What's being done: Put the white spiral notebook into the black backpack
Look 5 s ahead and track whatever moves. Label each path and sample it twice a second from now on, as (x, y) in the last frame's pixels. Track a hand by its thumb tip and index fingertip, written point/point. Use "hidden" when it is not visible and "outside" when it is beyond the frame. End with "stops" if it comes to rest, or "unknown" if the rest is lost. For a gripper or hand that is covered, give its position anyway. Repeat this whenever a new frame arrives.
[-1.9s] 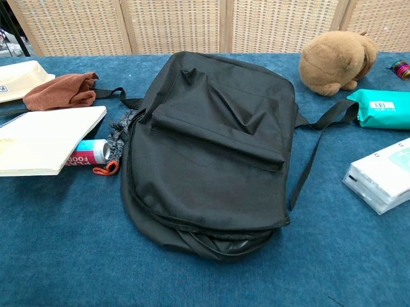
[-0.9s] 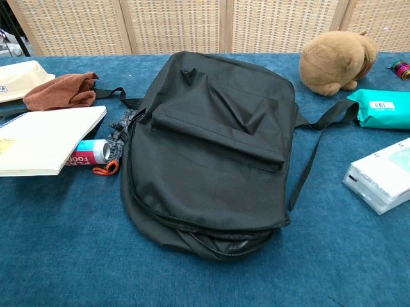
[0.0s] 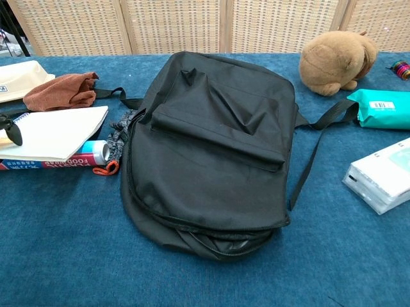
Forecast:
white spiral notebook: (44, 134) (33, 100) (32, 81) (31, 80) (29, 83) (27, 84) (25, 84) (22, 80) (15, 65) (37, 56) (67, 54)
right robot hand: outside (409, 173)/(390, 100) (381, 215)/(319, 151) (315, 245)/(247, 185) (276, 248)/(218, 195) (256, 241)/(209, 189) (249, 223)/(213, 181) (242, 188)/(220, 163) (233, 140)/(224, 125) (233, 93)/(231, 82) (234, 84)/(233, 70)

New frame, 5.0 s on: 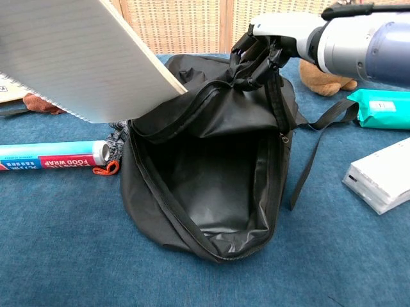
white spiral notebook: (67, 54) (68, 47) (82, 55) (120, 86) (163, 147) (195, 157) (207, 156) (216, 154) (220, 148) (214, 133) (210, 134)
black backpack: (208, 153) (208, 152) (209, 152) (209, 152) (209, 150) (210, 150) (211, 149) (211, 149) stops
left robot hand: outside outside outside (38, 55)/(56, 35) (122, 123)/(138, 106) (150, 161)/(168, 145) (170, 166)/(190, 153) (187, 171)/(206, 161) (201, 169)/(218, 161) (198, 152)/(217, 138) (192, 159)/(214, 140)
right robot hand: (234, 84)/(233, 70) (240, 69)/(240, 56) (244, 68)/(244, 56) (243, 68)/(243, 55) (247, 65)/(243, 52) (245, 64)/(240, 51) (244, 64)/(240, 50) (245, 62)/(241, 47) (250, 60)/(246, 46) (256, 65)/(247, 51) (258, 68)/(247, 54)

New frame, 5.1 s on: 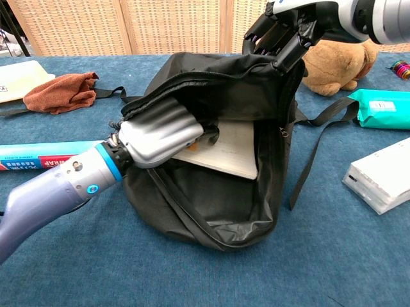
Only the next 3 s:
white spiral notebook: (209, 134) (204, 141) (202, 143) (202, 143) (202, 143) hidden hidden
left robot hand: (191, 160)/(213, 141) (174, 170)/(224, 113) (145, 189)/(188, 111) (74, 149)/(116, 67) (0, 74)/(49, 10) outside outside
right robot hand: (258, 69)/(247, 55) (266, 61)/(258, 45) (272, 61)/(265, 45) (274, 78)/(265, 63) (275, 135)/(254, 106) (285, 188)/(225, 104) outside

